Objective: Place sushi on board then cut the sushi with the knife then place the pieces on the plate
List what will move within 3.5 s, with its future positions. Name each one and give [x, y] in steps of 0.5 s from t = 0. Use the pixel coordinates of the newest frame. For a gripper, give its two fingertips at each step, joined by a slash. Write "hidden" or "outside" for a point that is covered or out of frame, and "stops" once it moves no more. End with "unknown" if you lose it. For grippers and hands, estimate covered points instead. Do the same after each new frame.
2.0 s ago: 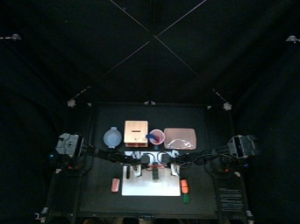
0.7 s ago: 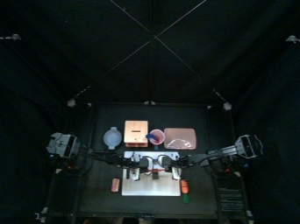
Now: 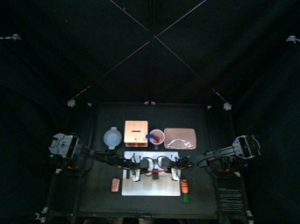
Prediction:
robot's right gripper: [166, 171]/[166, 170] [166, 172]/[166, 171] [166, 171]/[166, 170] [166, 169]/[166, 168] [165, 172]/[165, 171] [165, 174]/[165, 173] [165, 175]/[165, 174] [166, 177]/[166, 176]

